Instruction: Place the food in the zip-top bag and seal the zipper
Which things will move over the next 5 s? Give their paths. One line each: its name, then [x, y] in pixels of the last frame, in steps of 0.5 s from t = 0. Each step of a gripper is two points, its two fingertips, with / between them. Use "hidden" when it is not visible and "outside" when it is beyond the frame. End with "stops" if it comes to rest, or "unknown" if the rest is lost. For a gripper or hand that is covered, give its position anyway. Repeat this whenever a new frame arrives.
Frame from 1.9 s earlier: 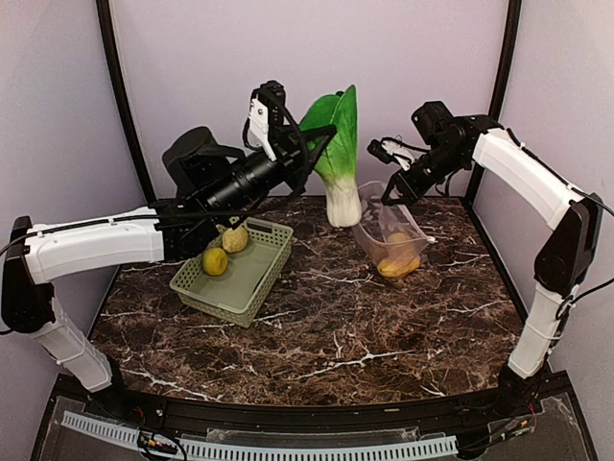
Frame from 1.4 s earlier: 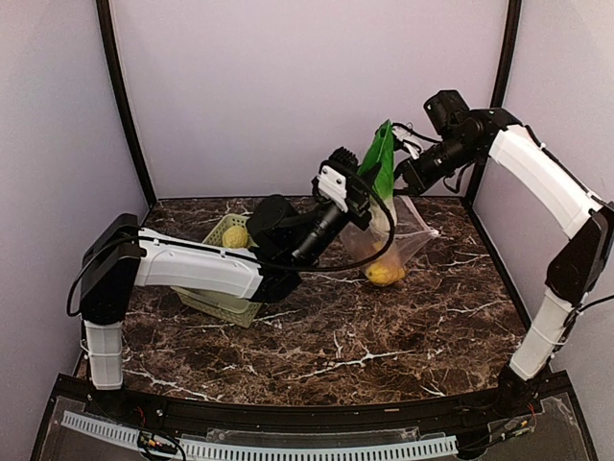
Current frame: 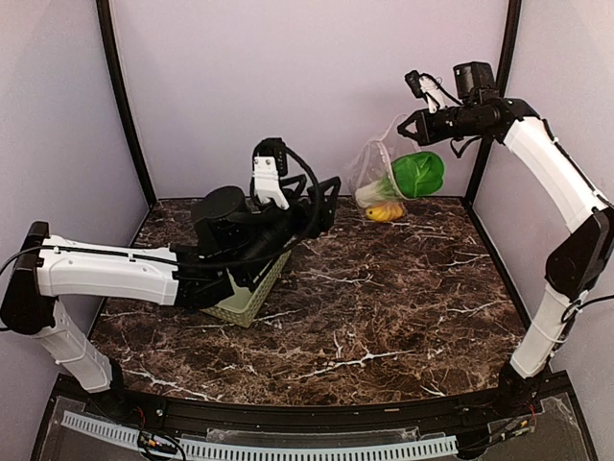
green and white bok choy: [404, 181] [340, 263] [336, 257] [354, 250] [360, 249] [358, 248] [356, 243] [370, 233] [390, 221] [383, 228] [379, 231]
clear zip-top bag: [382, 175] [357, 237] [348, 229] [337, 228] [335, 228] [341, 230] [352, 233] [374, 227] [391, 213] [386, 225] [380, 230]
orange-yellow mango: [385, 211] [383, 232] [369, 237] [343, 232] [336, 231] [333, 233] [346, 267] [380, 281] [405, 258] [402, 264] [401, 266]
brown potato: hidden [340, 230] [335, 231] hidden hidden hidden hidden hidden [362, 236] hidden hidden
robot's left gripper: [308, 178]/[339, 181] [293, 234]/[315, 235] [278, 268]/[295, 268] [329, 271]/[345, 270] [336, 271]/[353, 269] [337, 259]/[338, 259] [362, 180]/[362, 180] [355, 224]/[355, 224] [346, 198]/[363, 198] [250, 239]/[272, 240] [208, 251]/[235, 254]
robot's right gripper: [398, 132]/[399, 132] [338, 225]/[339, 225] [330, 208]/[330, 208] [337, 201]/[337, 201] [337, 204]/[338, 203] [338, 206]/[338, 206] [391, 143]/[393, 142] [390, 164]/[391, 164] [399, 155]/[399, 155] [382, 179]/[383, 179] [373, 189]/[374, 189]

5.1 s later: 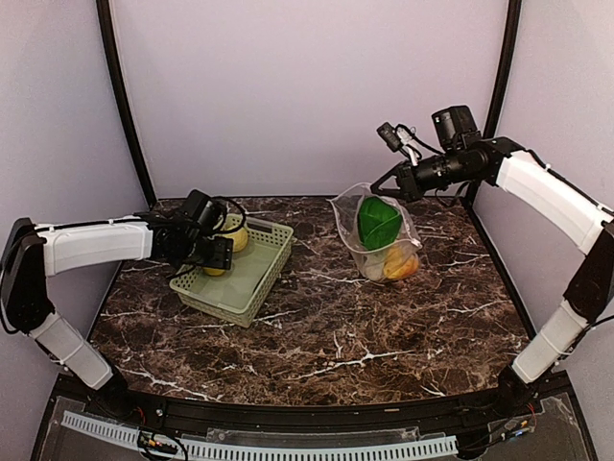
green and white bok choy: [378, 231] [378, 232] [377, 233] [367, 245] [367, 247] [366, 246] [365, 250] [362, 253] [362, 253] [363, 245] [367, 246]
yellow lemon: [215, 261] [215, 261] [215, 261] [215, 261] hidden [304, 201] [371, 209] [380, 230] [384, 253] [385, 256] [386, 259]
robot's left gripper: [203, 253]/[231, 256] [204, 258]/[233, 263] [204, 254]/[231, 261] [206, 259]/[226, 266] [223, 243]/[241, 249] [288, 202]/[306, 209] [360, 210]/[378, 216] [363, 214]/[391, 222] [355, 211]/[386, 220] [309, 211]/[342, 225] [243, 231]/[277, 244]
robot's right gripper: [372, 190]/[373, 189] [373, 192]/[373, 192] [373, 194]/[373, 194] [372, 195]/[373, 195] [372, 196]/[373, 196] [371, 190]/[371, 189] [372, 185]/[372, 185] [368, 179]/[369, 178] [368, 181]/[368, 180] [372, 180]/[372, 180] [385, 183]/[385, 183]

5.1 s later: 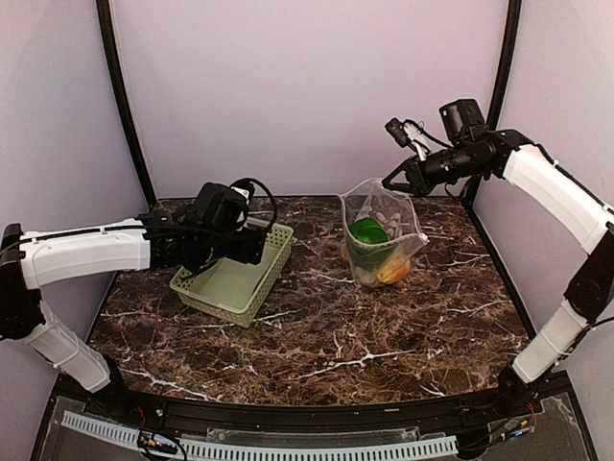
green and white bok choy: [367, 246] [367, 247] [367, 247] [367, 247] [367, 247] [367, 247] [367, 247] [367, 250] [367, 251] [367, 254] [372, 260]
pale yellow bumpy fruit: hidden hidden hidden [235, 239] [236, 239] [248, 227] [301, 198] [374, 210] [390, 204] [397, 220] [387, 234]
robot's left gripper: [231, 230]/[265, 240] [220, 240]/[251, 249] [228, 227]/[255, 237] [226, 230]/[252, 240] [228, 237]/[249, 246] [236, 223]/[260, 232] [288, 197]/[312, 201] [368, 206]/[392, 216] [378, 202]/[403, 212] [379, 206]/[413, 224] [382, 192]/[422, 224]

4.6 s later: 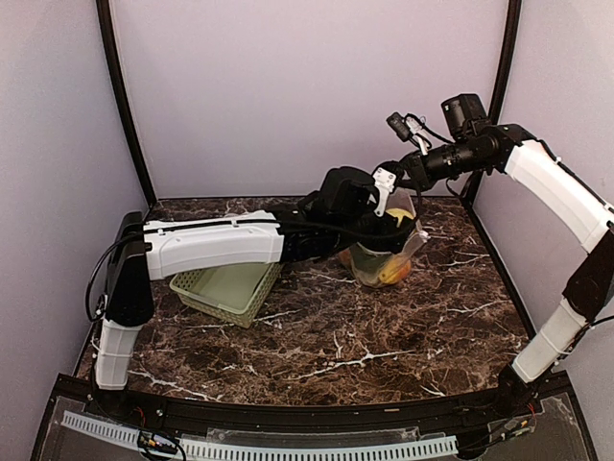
green and white bok choy: [367, 255] [373, 261] [379, 274] [384, 297] [378, 291] [371, 286] [369, 287] [370, 288] [370, 287] [366, 283] [361, 280]
clear zip-top bag: [381, 237] [381, 243] [380, 254] [377, 274] [376, 271] [372, 270] [371, 271] [371, 272] [371, 273] [367, 271] [363, 269]
yellow lemon: [387, 262] hidden hidden [351, 303] [350, 301] [341, 298] [340, 298] stops
pale yellow bumpy fruit: [398, 223] [385, 236] [372, 255] [363, 279] [360, 274] [354, 271] [352, 273] [353, 272] [354, 272] [351, 272] hidden
orange-yellow mango: [394, 272] [394, 277] [391, 289] [386, 316] [386, 315] [382, 311] [381, 312] [381, 312] [381, 312] [379, 308] [377, 306]
brown potato: [349, 256] [345, 263] [340, 282] [332, 321] [330, 320] [325, 315] stops
robot's left gripper: [381, 206]/[416, 227] [369, 189]/[409, 222] [316, 220]/[343, 258] [336, 252]/[352, 288] [337, 247]/[354, 272] [320, 230]/[338, 252] [316, 246]/[331, 270] [323, 235]/[337, 258] [339, 249]/[341, 254] [329, 243]/[329, 243] [320, 240]/[320, 240]
robot's right gripper: [384, 180]/[384, 180] [383, 181]/[383, 181] [379, 195]/[379, 195] [376, 207]/[376, 206] [373, 210]/[373, 209] [367, 215]/[367, 214] [367, 215]/[367, 215] [366, 219]/[366, 219] [366, 219]/[366, 219] [407, 188]/[408, 182] [439, 245]/[436, 235]

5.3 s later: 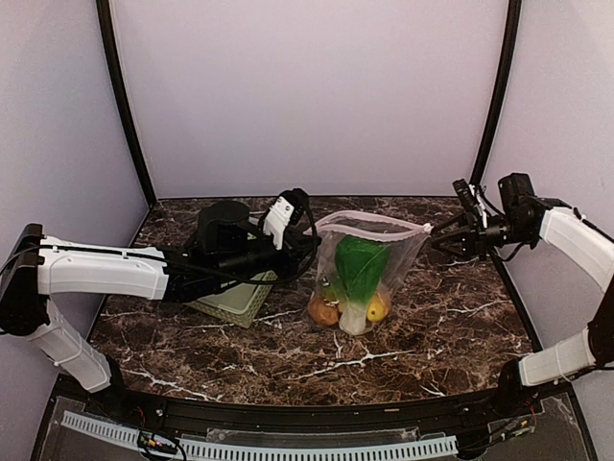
green and white bok choy: [360, 279] [360, 279] [360, 279] [358, 279] [399, 282] [399, 285] [396, 287] [385, 291] [380, 291] stops
clear zip-top bag: [363, 269] [361, 268] [361, 268] [360, 265] [399, 261] [397, 269] [395, 271] [388, 272] [384, 273] stops
yellow lemon: [336, 295] [336, 295] [336, 295] [336, 293] hidden [414, 281] [414, 282] [406, 287] [404, 292] stops
pale yellow bumpy fruit: hidden hidden hidden hidden [386, 265] [399, 263] [399, 264] [391, 268] stops
orange-yellow mango: [377, 306] [377, 306] [377, 306] [380, 303] [431, 269] [438, 281] [439, 285] [430, 292] [427, 298] stops
brown potato: [323, 310] [323, 310] [323, 310] [327, 310] [404, 314] [405, 319] [403, 320] [388, 324] [381, 326] stops
robot's left gripper: [319, 240]/[319, 240] [318, 240]/[318, 240] [318, 240]/[318, 240] [302, 231]/[314, 242] [353, 122]/[374, 144] [414, 208]/[428, 230] [414, 190]/[428, 213] [420, 187]/[430, 202] [422, 200]/[429, 213] [424, 205]/[425, 208] [415, 210]/[416, 212]
robot's right gripper: [433, 245]/[432, 233] [418, 242]/[417, 238] [420, 236]/[419, 233] [419, 226]/[419, 225] [418, 197]/[418, 196] [424, 206]/[424, 205] [424, 210]/[424, 210] [425, 211]/[425, 210] [425, 213]/[425, 213] [426, 215]/[426, 214] [433, 208]/[433, 208]

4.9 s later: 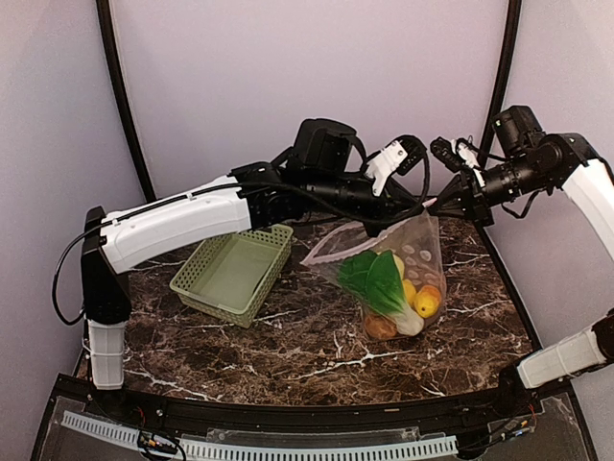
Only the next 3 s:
green and white bok choy: [380, 289] [382, 275] [382, 269] [381, 268] [371, 224] [365, 267] [363, 297]
clear zip-top bag: [383, 270] [390, 259] [391, 255] [391, 254] [385, 215] [379, 260] [376, 292]
yellow lemon: [404, 293] [383, 291] [373, 289] [373, 288] [383, 239] [385, 248] [391, 259]
pale yellow bumpy fruit: [390, 267] hidden hidden hidden [386, 217] [393, 261] [402, 293]
orange-yellow mango: [427, 302] [420, 289] [416, 283] [416, 285] [402, 246] [405, 250] [408, 258]
brown potato: [380, 326] [377, 314] [374, 308] [374, 307] [360, 260] hidden hidden
robot's left gripper: [418, 207]/[420, 209] [376, 226]/[378, 228] [343, 240]/[344, 242] [330, 241]/[331, 244] [344, 179]/[345, 181] [319, 255]/[327, 268] [274, 201]/[295, 227]
robot's right gripper: [430, 210]/[430, 210] [442, 197]/[442, 197] [440, 194]/[440, 194] [438, 195]/[438, 194] [427, 165]/[428, 164] [432, 245]/[432, 233] [443, 224]/[444, 204]

